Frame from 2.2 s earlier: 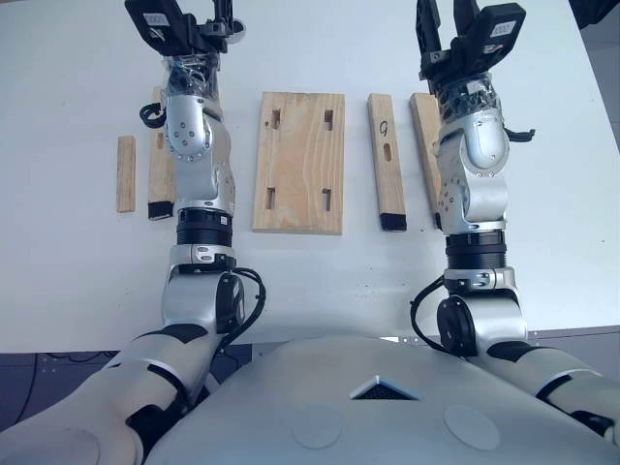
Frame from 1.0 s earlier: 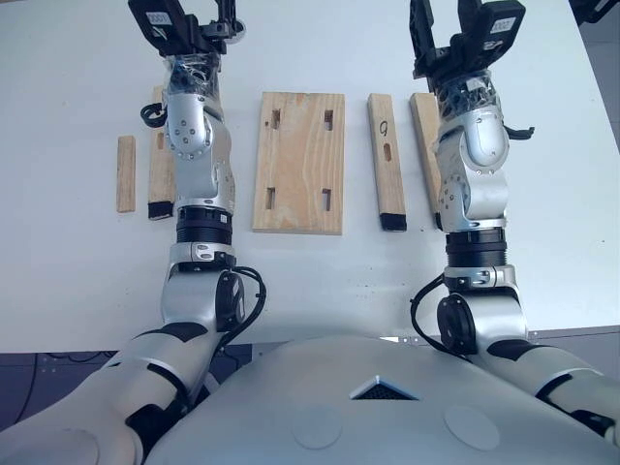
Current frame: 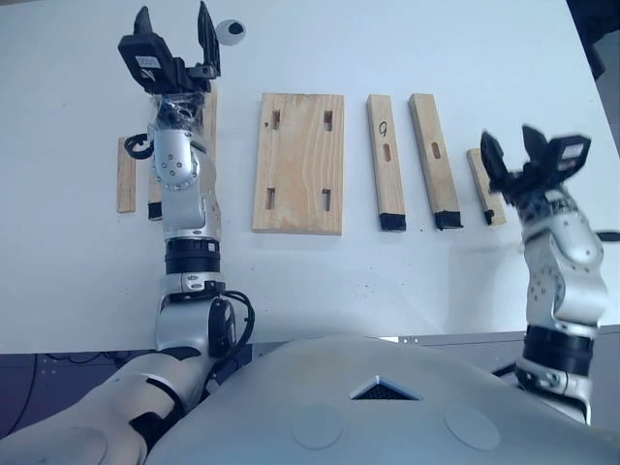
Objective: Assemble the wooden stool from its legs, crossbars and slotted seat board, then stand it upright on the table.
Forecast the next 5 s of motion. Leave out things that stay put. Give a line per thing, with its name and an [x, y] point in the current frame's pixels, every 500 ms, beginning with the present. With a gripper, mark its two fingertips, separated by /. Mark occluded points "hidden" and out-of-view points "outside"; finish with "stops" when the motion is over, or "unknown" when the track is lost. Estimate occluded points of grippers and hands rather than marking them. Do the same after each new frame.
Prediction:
wooden crossbar with taped end: [486, 187] [486, 187] [480, 155] [426, 19] [336, 32] [304, 40] [284, 44] [259, 51] [214, 73] [169, 96] [133, 115]
left gripper: [144, 7]/[202, 2] [149, 19]/[206, 12] [176, 22]/[227, 12] [286, 7]/[319, 0] [298, 0]/[319, 0] [285, 5]/[302, 3] [268, 12]/[284, 6] [245, 23]/[261, 14] [199, 50]/[214, 42] [153, 77]/[167, 70] [117, 103]/[132, 97]
right gripper: [484, 132]/[524, 125] [471, 197]/[503, 191] [469, 169]/[492, 164] [415, 33]/[440, 19] [340, 61]/[360, 38] [333, 74]/[355, 48] [338, 79]/[365, 52] [344, 83]/[374, 55] [354, 83]/[384, 57] [364, 82]/[395, 59] [373, 83]/[404, 63]

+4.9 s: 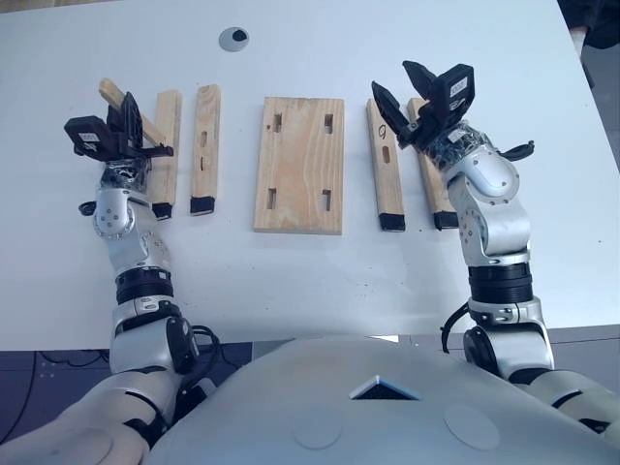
wooden crossbar with taped end: [133, 113] [133, 120] [134, 126] [134, 132] [128, 131] [124, 114] [84, 54] hidden hidden hidden hidden
wooden leg with taped end: [165, 154] [164, 158] [163, 162] [162, 165] [161, 164] [160, 146] [149, 72] [242, 16] [304, 8] [320, 12] [330, 15]
left gripper: [116, 99]/[129, 92] [120, 122]/[145, 118] [123, 144]/[161, 143] [128, 165]/[175, 166] [138, 176]/[183, 180] [140, 164]/[171, 166] [131, 92]/[166, 94] [229, 4]/[258, 10] [297, 2]/[318, 2] [313, 14]/[331, 15] [291, 37]/[311, 37]
right gripper: [372, 81]/[403, 61] [377, 87]/[409, 69] [382, 93]/[415, 78] [387, 98]/[419, 84] [387, 96]/[419, 81] [383, 92]/[416, 78] [377, 79]/[407, 64] [365, 39]/[390, 22] [362, 0]/[391, 0] [354, 0]/[383, 0] [349, 0]/[373, 0]

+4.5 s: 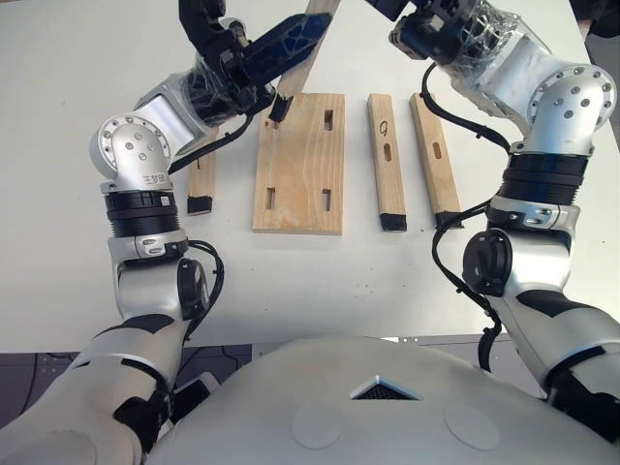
slotted wooden seat board: [299, 163] [299, 163] [299, 163] [299, 163] [299, 163] [299, 163] [299, 164] [297, 166] [295, 168] [310, 151] [312, 153]
wooden crossbar with taped end: hidden hidden hidden [302, 37] [284, 100] [278, 120] [277, 136] [281, 156] [284, 175] [319, 155] [310, 161]
wooden leg with taped end: [320, 12] [330, 15] [341, 19] [349, 50] [349, 97] [343, 110] [345, 125] [351, 142] [357, 159] [395, 143] [387, 144]
left gripper: [313, 14]/[331, 15] [291, 37]/[311, 37] [269, 61]/[290, 60] [222, 64]/[243, 60] [169, 44]/[187, 36] [169, 41]/[187, 34] [178, 49]/[196, 42] [180, 53]/[198, 46] [182, 57]/[199, 50] stops
right gripper: [354, 0]/[383, 0] [349, 0]/[373, 0] [344, 0]/[363, 0] [336, 42]/[350, 35] [326, 115]/[336, 95] [319, 134]/[328, 110] [320, 150]/[326, 122] [325, 172]/[328, 141] [330, 193]/[329, 160] [360, 178]/[360, 146] [358, 188]/[358, 152]

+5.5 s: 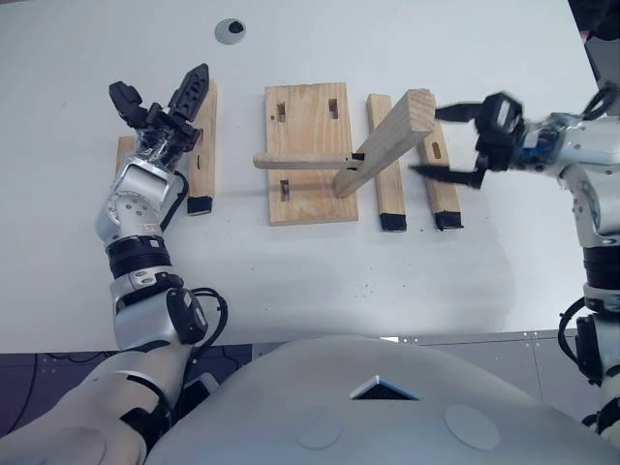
wooden leg marked 9: [387, 162] [387, 162] [387, 160] [396, 112] [424, 40] [432, 5] [410, 7] [379, 6] [343, 4] [243, 47] [214, 84]
left gripper: [190, 72]/[206, 64] [163, 56]/[197, 44] [163, 49]/[200, 37] [156, 28]/[194, 15] outside outside outside outside outside [219, 18]/[233, 35] [226, 62]/[237, 82]
right gripper: [410, 168]/[421, 114] [373, 164]/[403, 134] [373, 176]/[404, 158] [393, 146]/[420, 132] outside outside [378, 0]/[397, 0] [369, 0]/[391, 0] [355, 0]/[380, 0] [461, 0]/[483, 0] [482, 9]/[505, 13]

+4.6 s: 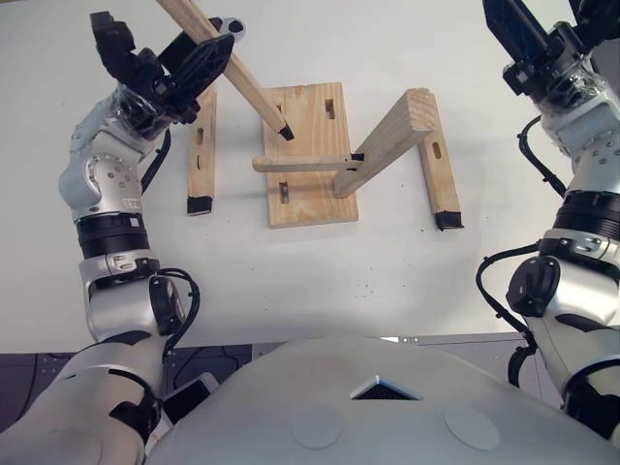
slotted wooden seat board: [308, 155] [308, 155] [308, 155] [308, 155] [308, 153] [309, 150] [312, 149] [315, 149] [326, 147] stops
wooden crossbar with taped end: [307, 163] [307, 163] [307, 163] [307, 163] [307, 160] [306, 156] [308, 155] [311, 153] [329, 149] [340, 146] [343, 148]
wooden leg with taped end: [385, 144] [385, 144] [385, 144] [384, 144] [383, 143] [381, 139] [383, 140] [383, 138] [401, 130] [414, 125] [417, 122]
wooden leg marked 9: [223, 56] [212, 91] [206, 127] [200, 142] [206, 141] [222, 139] [235, 134] [243, 133] [264, 133] [275, 132] [277, 139]
left gripper: [219, 18]/[233, 35] [227, 72]/[238, 94] [230, 115]/[239, 142] [226, 132]/[233, 162] [234, 133]/[239, 167] [252, 133]/[254, 170] [264, 133]/[264, 169] [269, 132]/[270, 166] [288, 130]/[292, 163] [271, 138]/[283, 171] [274, 131]/[286, 169]
right gripper: [482, 0]/[504, 0] [482, 12]/[505, 17] [482, 25]/[507, 32] [482, 37]/[504, 42] [476, 49]/[496, 52] [468, 61]/[488, 63] [465, 68]/[485, 70] [456, 76]/[476, 76] [451, 41]/[476, 36] [479, 26]/[500, 19] [421, 130]/[433, 112]

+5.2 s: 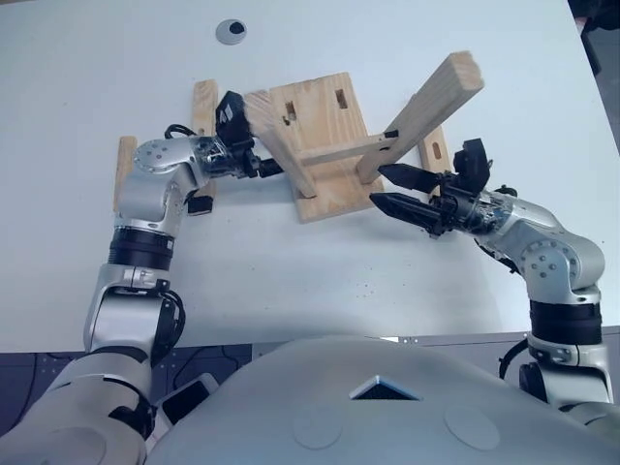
slotted wooden seat board: [325, 146] [314, 167] [314, 167] [312, 154] [310, 142] [310, 139] [315, 140] [323, 142] [325, 144] stops
wooden crossbar with taped end: [345, 149] [385, 111] [385, 111] [367, 76] [349, 40] [346, 33] [349, 32] [350, 30] [338, 32] [325, 34] [323, 36]
wooden leg with taped end: [418, 120] [397, 58] [397, 58] [355, 43] [314, 27] [305, 24] [306, 26] [303, 29] [290, 36] [277, 43] [274, 46]
wooden leg marked 9: [279, 144] [382, 164] [382, 164] [387, 110] [391, 56] [392, 46] [395, 44] [396, 41] [384, 38] [372, 35] [370, 36]
left gripper: [290, 123]/[298, 164] [323, 180]/[330, 219] [250, 21]/[286, 51] [263, 67]/[290, 102] [275, 113]/[295, 152] [231, 68]/[257, 113] [229, 70]/[252, 115] [246, 114]/[261, 153] [181, 142]/[206, 164] [116, 170]/[151, 175] [112, 175]/[142, 178]
right gripper: [369, 196]/[379, 169] [386, 163]/[407, 131] [361, 268]/[365, 235] [352, 222]/[366, 189] [343, 176]/[366, 143] [351, 162]/[377, 129] [361, 154]/[385, 121] [368, 146]/[393, 114] [380, 142]/[410, 114] [391, 138]/[428, 113] [393, 135]/[431, 111]

